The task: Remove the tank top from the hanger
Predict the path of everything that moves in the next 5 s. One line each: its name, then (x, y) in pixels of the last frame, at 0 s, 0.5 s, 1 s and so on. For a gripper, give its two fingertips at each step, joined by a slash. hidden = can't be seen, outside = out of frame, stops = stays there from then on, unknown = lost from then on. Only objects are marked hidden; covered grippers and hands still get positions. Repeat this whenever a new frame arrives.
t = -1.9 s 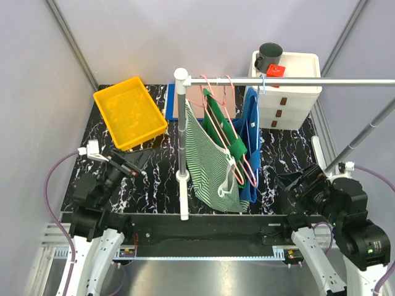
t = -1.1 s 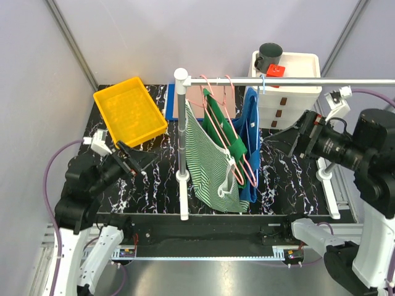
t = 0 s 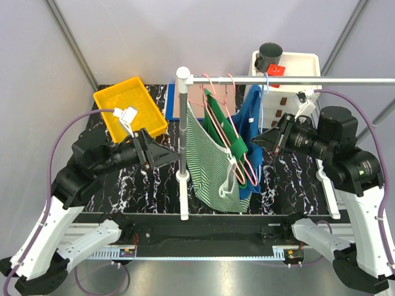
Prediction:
blue tank top: (249, 141) (258, 141) (261, 144) (263, 168) (266, 181) (269, 193) (268, 197) (266, 200) (263, 196) (261, 191) (259, 187)
light blue hanger: (259, 130) (267, 126) (272, 122) (278, 153) (284, 176) (289, 197) (289, 202) (287, 209) (284, 196) (282, 183) (280, 171)
green tank top: (224, 132) (224, 131) (224, 131) (224, 131) (225, 136) (226, 141) (226, 141) (226, 142) stops
robot's left gripper: (176, 153)/(183, 153) (205, 157)/(211, 163) (218, 153)/(225, 162) (233, 138)/(242, 150) (261, 140)/(276, 156) (269, 145)/(284, 166) (280, 154)/(284, 159) (273, 141)/(273, 141) (272, 143)/(273, 143) (257, 138)/(276, 154) (275, 143)/(286, 154)
robot's right gripper: (252, 139)/(253, 139) (256, 129)/(256, 129) (261, 121)/(261, 121) (268, 165)/(268, 165) (279, 207)/(279, 207) (284, 218)/(284, 218) (287, 226)/(287, 226) (285, 239)/(285, 239) (281, 218)/(281, 218) (274, 197)/(274, 197) (271, 188)/(271, 188)

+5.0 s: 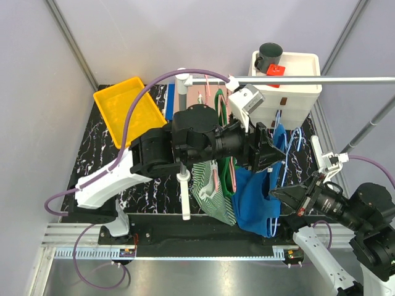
blue tank top: (259, 187) (257, 182) (256, 176) (260, 175) (265, 175) (263, 175) (263, 176) (264, 177) (271, 176) (275, 173) (276, 173)
light blue hanger: (280, 171) (278, 165) (274, 160) (273, 159) (272, 153) (270, 154) (271, 155) (275, 156) (287, 153) (296, 147) (296, 147)
robot's left gripper: (275, 143)/(286, 154) (276, 148)/(287, 156) (278, 152)/(284, 155) (283, 152)/(283, 152) (272, 153)/(272, 153) (269, 154)/(269, 154) (271, 156)/(271, 156) (273, 153)/(273, 153) (257, 157)/(267, 165) (251, 171)/(261, 183) (253, 172)/(260, 180)
robot's right gripper: (271, 188)/(271, 188) (268, 179)/(268, 179) (263, 171)/(263, 171) (259, 172)/(259, 172) (273, 173)/(279, 173) (270, 139)/(274, 144) (263, 136)/(266, 138) (266, 137)/(266, 137) (278, 134)/(278, 134) (287, 128)/(287, 128) (286, 128)/(286, 128)

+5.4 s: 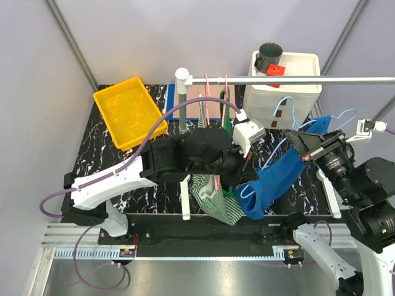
blue tank top: (276, 174) (276, 178) (272, 180) (267, 184) (265, 186) (260, 189) (252, 190) (246, 180) (249, 180) (252, 178) (256, 178)
light blue hanger: (296, 148) (303, 152) (303, 154) (297, 158) (285, 159) (278, 160) (275, 159) (271, 149) (267, 153) (267, 162) (272, 170)
green tank top: (227, 146) (226, 145) (225, 142) (224, 141) (224, 141) (226, 139) (231, 136) (231, 138) (234, 136) (239, 134) (240, 134)
green and white striped tank top: (212, 173) (211, 173) (210, 172) (209, 171) (209, 170) (207, 164) (204, 154) (209, 153) (215, 149) (221, 147) (220, 147)
robot's left gripper: (259, 176)/(259, 176) (258, 175)/(258, 175) (242, 178)/(242, 178) (234, 191)/(234, 191) (232, 195)/(232, 195) (228, 197)/(228, 197) (239, 197)/(239, 197) (210, 206)/(210, 206) (217, 197)/(217, 197) (230, 187)/(230, 187) (243, 184)/(243, 184)
robot's right gripper: (286, 128)/(286, 128) (294, 132)/(294, 132) (298, 129)/(298, 129) (298, 134)/(298, 134) (293, 133)/(293, 133) (278, 131)/(278, 131) (275, 125)/(275, 125) (274, 123)/(274, 123) (269, 122)/(269, 122) (265, 132)/(265, 132) (267, 147)/(267, 147)

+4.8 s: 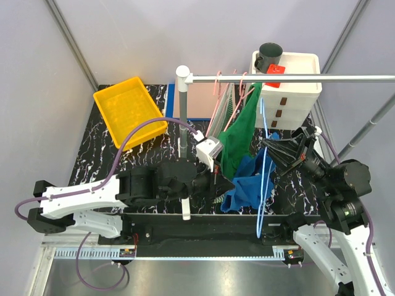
blue tank top: (251, 179) (262, 176) (266, 178) (266, 180) (261, 179) (262, 180) (263, 180) (265, 179) (265, 176) (259, 173) (243, 191)
light blue hanger: (265, 168) (279, 172) (293, 183) (293, 178) (281, 170) (288, 185) (287, 184) (291, 186) (306, 198) (319, 208) (307, 196)
robot's left gripper: (235, 185)/(235, 185) (256, 182)/(256, 182) (274, 155)/(274, 155) (277, 169)/(277, 169) (257, 154)/(272, 166) (276, 141)/(288, 155) (286, 143)/(294, 153) (293, 141)/(297, 146) (283, 125)/(283, 125) (271, 132)/(271, 132) (251, 160)/(251, 160)
robot's right gripper: (261, 140)/(261, 140) (281, 139)/(281, 139) (304, 150)/(304, 150) (294, 139)/(294, 139) (286, 142)/(286, 142) (293, 153)/(293, 153) (290, 150)/(290, 150) (297, 151)/(297, 151) (305, 169)/(305, 169) (328, 190)/(328, 190) (297, 161)/(297, 161)

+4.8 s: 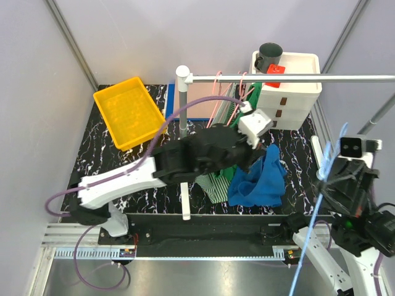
blue tank top: (258, 181) (216, 209) (191, 216) (186, 210) (165, 172) (120, 109) (122, 91) (115, 78) (119, 91) (130, 108) (133, 112)
light blue hanger: (317, 206) (288, 179) (283, 166) (289, 167) (294, 164) (297, 157) (301, 155) (304, 153) (312, 156) (330, 159) (346, 150)
green tank top: (239, 136) (239, 142) (239, 142) (239, 143) (238, 144) stops
robot's left gripper: (267, 150)/(267, 150) (214, 189)/(214, 189) (163, 191)/(163, 191) (153, 169)/(153, 169) (119, 105)/(119, 105) (97, 39)/(97, 39) (82, 9)/(82, 9) outside (95, 41)/(95, 41) (109, 85)/(122, 73) (103, 104)/(119, 85)
robot's right gripper: (320, 181)/(320, 181) (281, 150)/(281, 150) (262, 137)/(262, 137) (271, 145)/(271, 145) (269, 141)/(269, 141) (269, 137)/(269, 137) (273, 136)/(273, 136) (275, 133)/(275, 133) (279, 132)/(279, 132) (311, 133)/(311, 133) (337, 118)/(337, 118)

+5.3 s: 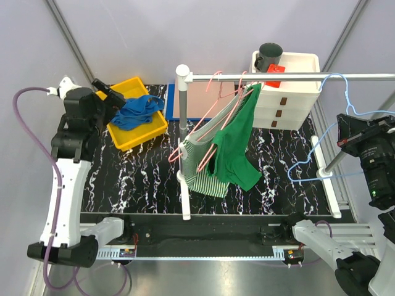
blue tank top: (134, 112) (134, 112) (134, 112) (131, 112) (123, 114) (127, 116) stops
light blue hanger: (353, 142) (350, 142) (349, 141) (347, 140) (341, 142) (353, 146) (369, 143) (375, 132) (367, 120) (359, 137) (353, 130)
robot's left gripper: (105, 112)/(122, 94) (125, 120)/(136, 103) (132, 126)/(136, 108) (128, 115)/(128, 115) (107, 100)/(107, 100) (123, 105)/(131, 93) (119, 97)/(130, 79) (140, 139)/(152, 127) (152, 153)/(161, 150) (153, 144)/(158, 147) (161, 130)/(163, 133)
robot's right gripper: (341, 113)/(341, 113) (339, 113)/(339, 113) (337, 112)/(337, 112) (336, 110)/(336, 110) (329, 113)/(329, 113) (338, 116)/(338, 116) (356, 116)/(356, 116) (370, 102)/(370, 102) (352, 90)/(352, 90) (354, 114)/(359, 118) (311, 134)/(332, 143)

